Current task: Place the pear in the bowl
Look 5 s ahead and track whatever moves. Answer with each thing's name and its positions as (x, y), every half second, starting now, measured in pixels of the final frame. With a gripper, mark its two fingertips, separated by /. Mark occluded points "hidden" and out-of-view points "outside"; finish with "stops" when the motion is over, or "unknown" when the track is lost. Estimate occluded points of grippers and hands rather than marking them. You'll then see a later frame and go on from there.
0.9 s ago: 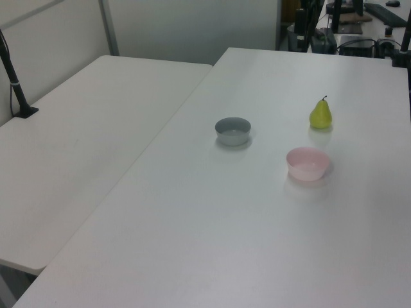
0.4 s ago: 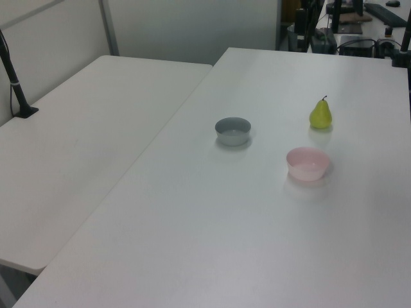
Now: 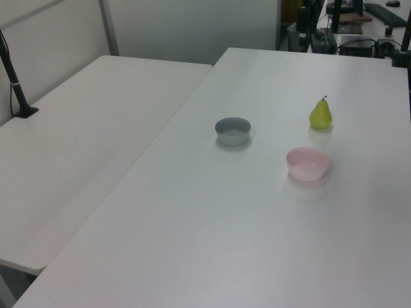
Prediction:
green pear: (320, 116) (320, 116) (320, 116) (320, 116) (320, 116) (320, 116) (320, 114) (315, 92) (306, 70) (292, 80) (296, 103)
gripper: (312, 34)/(303, 46) (321, 34)/(317, 45) (325, 62)/(324, 76) (329, 86)/(328, 101) (327, 103)/(326, 117) (323, 111)/(323, 125) (323, 112)/(323, 125) (318, 91)/(317, 104) (309, 64)/(308, 77) (294, 77)/(293, 92) (294, 101)/(295, 119)

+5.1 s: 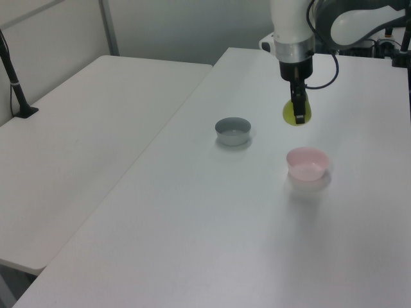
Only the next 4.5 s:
green pear: (297, 110) (307, 138) (308, 149) (308, 151) (308, 152) (304, 156) stops
gripper: (299, 104)/(301, 123) (308, 132)/(311, 150) (309, 144)/(311, 162) (309, 146)/(311, 164) (309, 146)/(311, 165) (309, 144)/(311, 165) (306, 140)/(308, 160) (299, 97)/(298, 116) (300, 52)/(293, 66) (308, 47)/(300, 61)

